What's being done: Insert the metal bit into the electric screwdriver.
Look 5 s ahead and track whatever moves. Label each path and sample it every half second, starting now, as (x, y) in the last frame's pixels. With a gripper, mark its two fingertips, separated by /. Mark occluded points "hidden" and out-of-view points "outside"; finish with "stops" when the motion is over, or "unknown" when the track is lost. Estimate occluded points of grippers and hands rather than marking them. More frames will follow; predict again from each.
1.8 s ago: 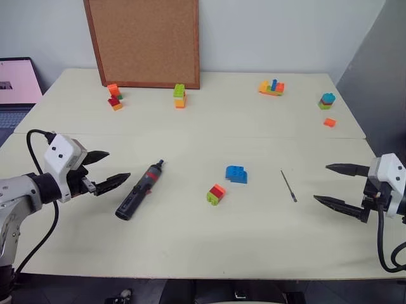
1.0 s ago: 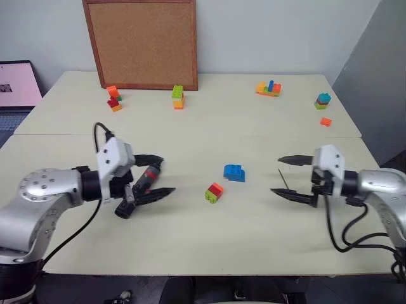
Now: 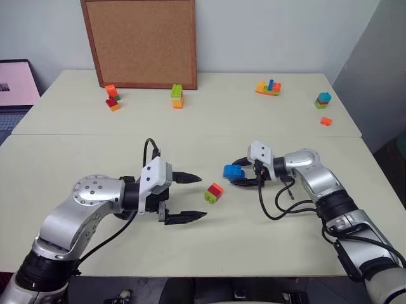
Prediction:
blue toy block: (234, 173) (263, 163) (324, 164) (354, 170) (353, 172) (355, 172) (357, 173) (359, 174) (362, 176) (355, 172) hidden
green, red and orange block stack: (214, 193) (218, 193) (215, 194) (211, 194) (210, 193) (211, 193) (212, 189) (244, 175) (295, 156) (326, 151) (323, 153)
left gripper: (202, 180)/(207, 213) (215, 176)/(220, 210) (246, 171)/(250, 207) (259, 168)/(263, 203) (214, 168)/(218, 202) (176, 182)/(180, 216) (173, 191)/(176, 225) (194, 178)/(198, 213) (230, 166)/(235, 201) (254, 163)/(260, 198) (223, 138)/(237, 166)
right gripper: (232, 164)/(230, 182) (263, 157)/(258, 169) (324, 159)/(318, 169) (354, 157)/(350, 165) (304, 160)/(295, 178) (243, 173)/(229, 197) (221, 181)/(209, 200) (250, 172)/(239, 184) (300, 155)/(288, 165) (326, 144)/(313, 155) (327, 142)/(303, 155)

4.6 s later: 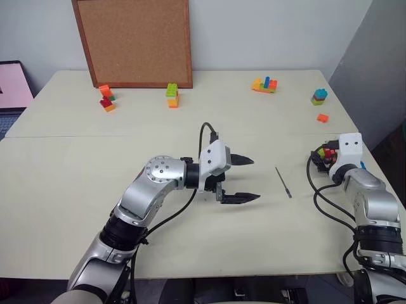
blue toy block: (355, 172) hidden (357, 173) (357, 173) (356, 172) (358, 174) (363, 177) (360, 174) (359, 174) (356, 173) (359, 175)
black electric screwdriver: (133, 192) (131, 193) (134, 191) (135, 191) (134, 191) (134, 187) (153, 171) (193, 154) (203, 152) (191, 159) (197, 148)
left gripper: (254, 162)/(261, 196) (215, 132)/(232, 158) (155, 134)/(176, 151) (140, 160)/(158, 170) (139, 170)/(155, 180) (143, 168)/(156, 177) (162, 152)/(174, 161) (196, 134)/(211, 143) (204, 133)/(219, 140) (185, 143)/(202, 149) (191, 131)/(208, 137)
right gripper: (325, 143)/(312, 155) (328, 142)/(301, 155) (271, 153)/(257, 181) (246, 162)/(235, 194) (243, 163)/(231, 196) (242, 165)/(231, 198) (246, 167)/(234, 200) (257, 161)/(245, 196) (259, 158)/(249, 193) (256, 159)/(248, 195) (273, 155)/(261, 187)

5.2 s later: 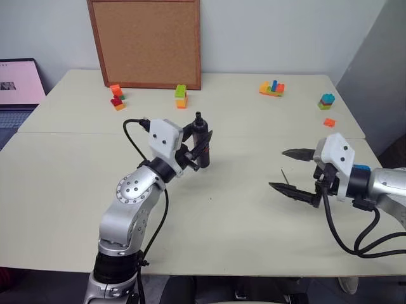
black electric screwdriver: (201, 141) (218, 151) (223, 157) (224, 156) (225, 152) (225, 145) (225, 152) (226, 159) (225, 164) stops
thin metal bit: (289, 185) (289, 185) (290, 184) (291, 181) (291, 175) (275, 145) (268, 104) (261, 80) (239, 91) (232, 104) (230, 114)
left gripper: (195, 123)/(213, 130) (216, 134)/(231, 143) (221, 140)/(236, 149) (222, 140)/(236, 149) (223, 136)/(238, 145) (221, 128)/(237, 137) (222, 134)/(238, 144) (223, 142)/(238, 153) (223, 147)/(237, 159) stops
right gripper: (282, 153)/(268, 183) (303, 165)/(285, 182) (294, 174)/(285, 188) (295, 177)/(289, 180) (291, 170)/(287, 173) (275, 144)/(272, 146) (269, 103)/(266, 106) (262, 80)/(257, 84) (238, 92)/(235, 96) (232, 105)/(229, 109) (231, 114)/(228, 117)

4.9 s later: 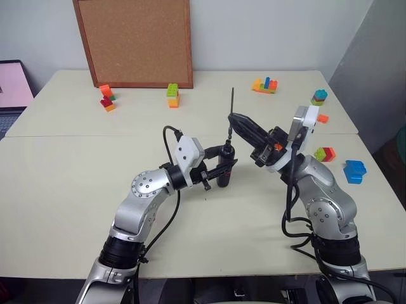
thin metal bit: (231, 114) (228, 113) (227, 115) (227, 117) (230, 119) (231, 120) (229, 122) (238, 127) (233, 121) (238, 119) (238, 122)
right gripper: (232, 114)/(228, 117) (229, 113)/(226, 117) (228, 115)/(225, 118) (228, 117)/(225, 120) (230, 119)/(227, 122) (231, 120)/(228, 123) (229, 123)/(226, 127) (237, 127)/(233, 131) (234, 122)/(231, 126) (237, 125)/(233, 129) (237, 129)/(233, 133)

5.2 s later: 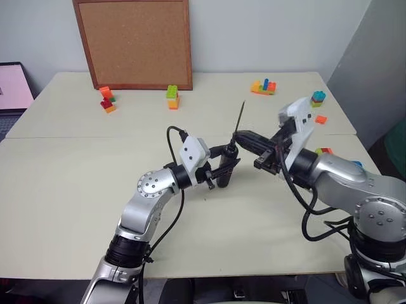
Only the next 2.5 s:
blue toy block: (353, 172) hidden hidden (365, 179) (367, 178) hidden
green, red and orange block stack: (324, 155) (325, 155) hidden (335, 159) (338, 160) hidden
black electric screwdriver: (227, 164) (226, 162) (221, 156) (193, 147) (203, 148) (200, 146)
thin metal bit: (238, 123) (237, 121) (235, 119) (229, 156) (241, 168) (239, 164)
left gripper: (228, 146)/(240, 158) (227, 144)/(240, 156) (222, 140)/(234, 152) (201, 142)/(201, 155) (207, 144)/(204, 160) (173, 125)/(183, 150)
right gripper: (237, 131)/(233, 135) (246, 126)/(237, 133) (268, 117)/(248, 134) (289, 135)/(272, 167) (274, 157)/(264, 192) (284, 149)/(271, 181)

